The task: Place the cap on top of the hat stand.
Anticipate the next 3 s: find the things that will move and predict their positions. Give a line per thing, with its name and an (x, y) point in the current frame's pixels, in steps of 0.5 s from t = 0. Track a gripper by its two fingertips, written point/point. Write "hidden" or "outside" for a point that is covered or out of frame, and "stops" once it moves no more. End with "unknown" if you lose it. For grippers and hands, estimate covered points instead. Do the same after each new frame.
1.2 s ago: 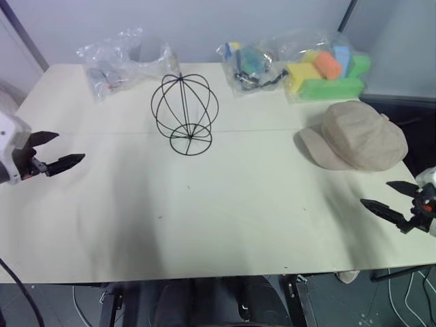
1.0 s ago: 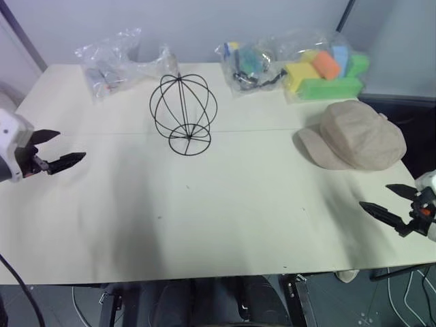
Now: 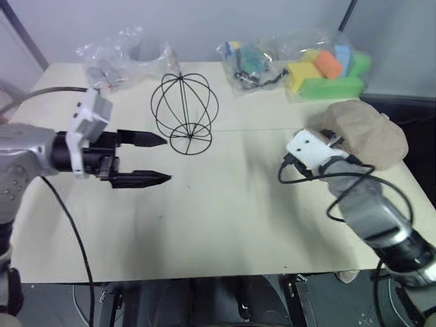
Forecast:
beige cap: (356, 136) (355, 133) (353, 129) (279, 104) (187, 74) (170, 91) (171, 109)
left gripper: (168, 142)/(172, 177) (175, 133)/(179, 168) (172, 132)/(178, 166) (129, 119)/(143, 148) (75, 104)/(101, 126) (70, 106)/(97, 126) (82, 110)/(108, 132)
right gripper: (320, 131)/(304, 155) (319, 125)/(306, 146) (312, 130)/(307, 139) (252, 117)/(252, 124) (181, 97)/(184, 106) (171, 115)/(175, 132) (183, 128)/(187, 159)

